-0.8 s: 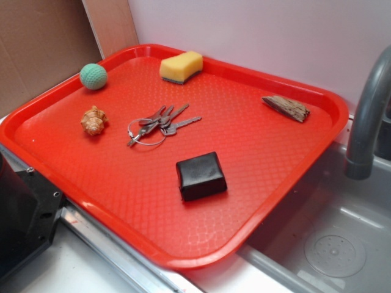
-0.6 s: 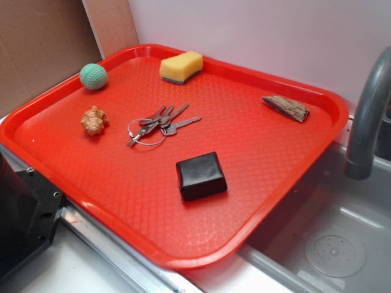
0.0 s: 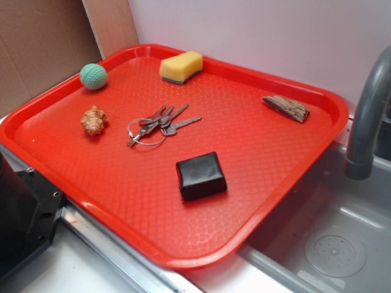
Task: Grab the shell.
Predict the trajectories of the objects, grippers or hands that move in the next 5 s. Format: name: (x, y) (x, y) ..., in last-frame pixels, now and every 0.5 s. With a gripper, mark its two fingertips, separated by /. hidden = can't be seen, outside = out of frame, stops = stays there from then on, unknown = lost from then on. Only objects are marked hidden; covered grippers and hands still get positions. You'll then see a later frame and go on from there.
orange-brown seashell: (94, 121) (94, 121) (94, 121) (94, 121) (94, 121) (94, 121) (95, 120) (96, 120) (93, 117) (81, 83) hidden
black two-finger gripper: outside outside outside (31, 20)/(64, 22) (26, 25)/(54, 25) (46, 38)/(76, 34) (62, 76)/(92, 77) (78, 115)/(108, 121) (79, 120)/(105, 127) (69, 87)/(90, 90) (5, 3)/(26, 2)

